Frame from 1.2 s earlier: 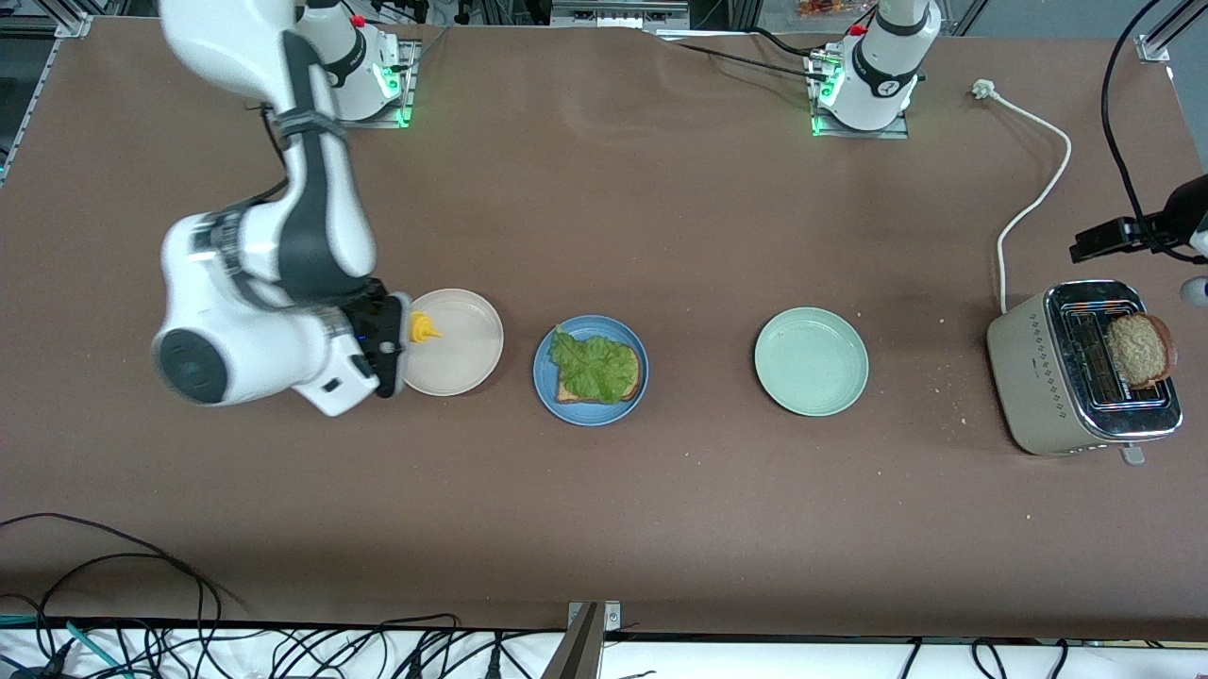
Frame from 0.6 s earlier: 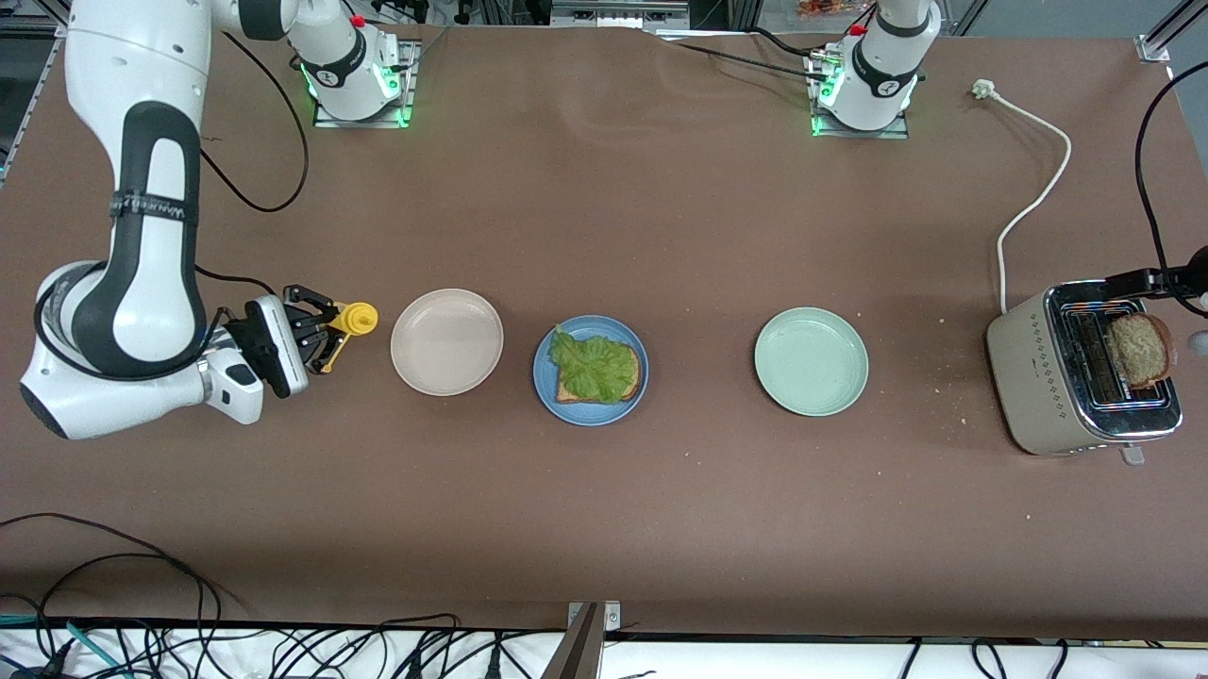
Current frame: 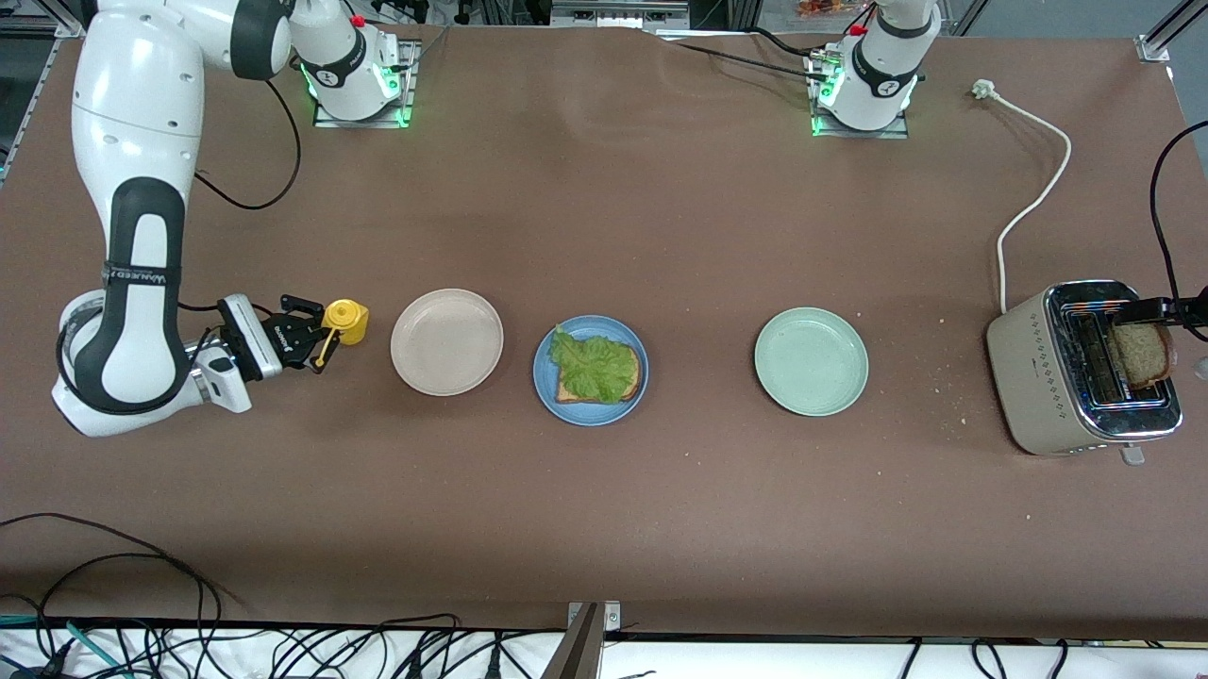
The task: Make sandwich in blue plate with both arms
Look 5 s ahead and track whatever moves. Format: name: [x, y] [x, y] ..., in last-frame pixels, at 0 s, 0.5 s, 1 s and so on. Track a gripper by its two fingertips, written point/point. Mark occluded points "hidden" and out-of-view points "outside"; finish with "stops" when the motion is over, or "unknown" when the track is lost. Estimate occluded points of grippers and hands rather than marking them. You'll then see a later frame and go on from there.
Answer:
toasted bread slice: [1140, 351] [1140, 353] [1145, 353] [1170, 342] [1184, 321] [1134, 316] [994, 314] [849, 317] [714, 327] [613, 337] [593, 349]
robot's left gripper: [1119, 318]/[1183, 321] [1119, 325]/[1165, 329] [1148, 328]/[1157, 329] [1201, 306]/outside outside [1184, 276]/[1193, 278] [1008, 266]/[1015, 268] [849, 275]/[854, 277] [699, 288]/[703, 290] [619, 308]/[623, 309] [585, 325]/[589, 326]
robot's right gripper: [357, 315]/[356, 313] [356, 318]/[355, 316] [363, 318]/[362, 316] [364, 326]/[357, 310] [342, 344]/[324, 301] [288, 347]/[272, 300] [238, 348]/[228, 295] [202, 349]/[199, 295] [182, 326]/[190, 277] [143, 304]/[177, 266] [95, 264]/[157, 244]

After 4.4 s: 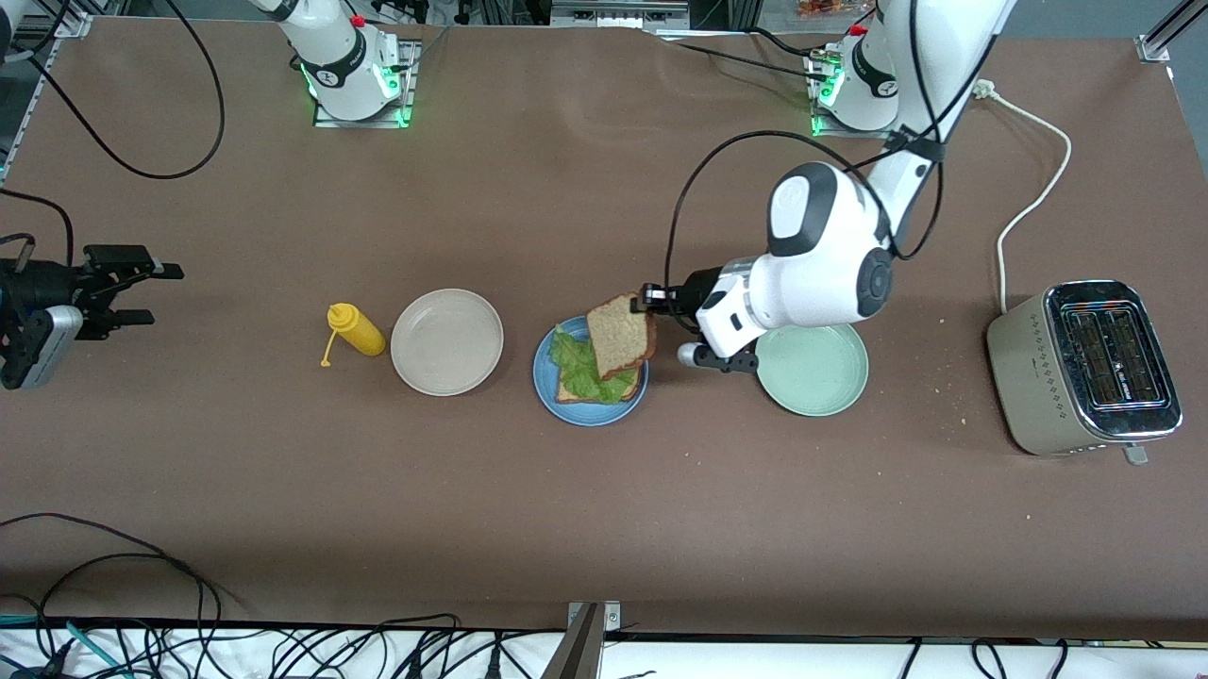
toasted bread slice: [619, 334] [599, 346] [579, 357] stops
robot's left gripper: [634, 303]/[638, 304] [596, 323]/[600, 324] [579, 325]/[583, 326] [578, 330]/[604, 334] [609, 346]/[651, 349] [644, 346]/[689, 354] [751, 320]/[807, 337] [859, 250]/[927, 267] [956, 190]/[1036, 199] [984, 193]/[1065, 198] [999, 206]/[1080, 209]
robot's right gripper: [154, 315]/[181, 273] [106, 271]/[163, 245] [81, 241]/[151, 231] [80, 196]/[158, 191] [93, 218]/[170, 216] stops

